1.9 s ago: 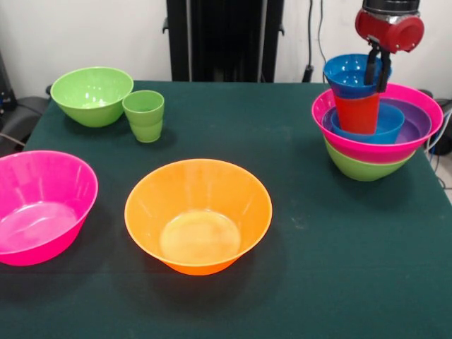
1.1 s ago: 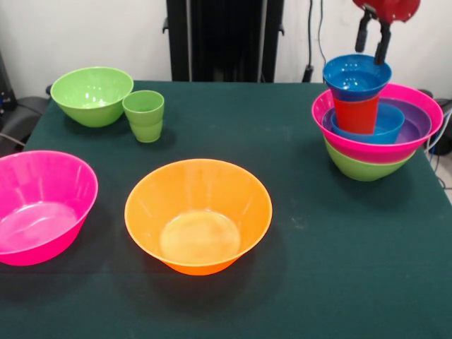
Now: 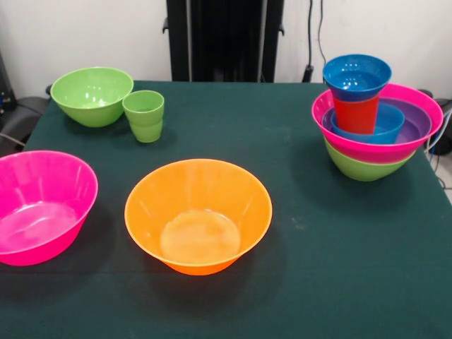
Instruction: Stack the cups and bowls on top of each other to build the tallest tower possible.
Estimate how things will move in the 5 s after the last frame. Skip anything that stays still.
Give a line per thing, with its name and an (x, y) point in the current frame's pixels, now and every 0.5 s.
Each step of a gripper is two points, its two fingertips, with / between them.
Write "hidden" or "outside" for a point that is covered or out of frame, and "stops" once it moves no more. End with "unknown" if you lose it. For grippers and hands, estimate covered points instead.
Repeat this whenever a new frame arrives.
gripper: outside outside outside outside (203, 12)/(182, 9) (201, 29)/(180, 27) (210, 55)/(187, 51) (205, 73)/(183, 68) (159, 78)/(141, 73) (130, 73)/(111, 68) (134, 79)/(114, 74)

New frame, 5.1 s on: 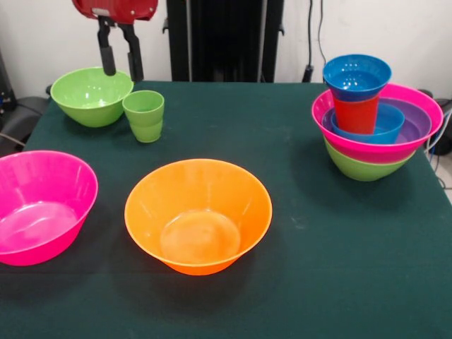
gripper: (139, 82)/(118, 77) (156, 98)/(136, 92) (149, 109)/(132, 103) (136, 108)/(120, 100) (122, 100)/(107, 92) (104, 93)/(92, 84) (101, 99)/(90, 89) (117, 112)/(106, 102) (118, 118)/(110, 108) (109, 121)/(103, 110) (113, 127)/(111, 123)

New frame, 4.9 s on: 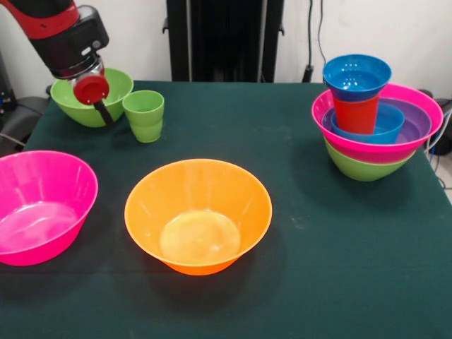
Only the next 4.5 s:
gripper: (111, 127)/(105, 116) (109, 129)/(109, 129) (105, 129)/(105, 129) (88, 122)/(88, 122) (72, 118)/(67, 108) (69, 109)/(64, 98) (91, 90)/(85, 80) (110, 91)/(103, 81) (117, 103)/(109, 93) (122, 116)/(113, 107)

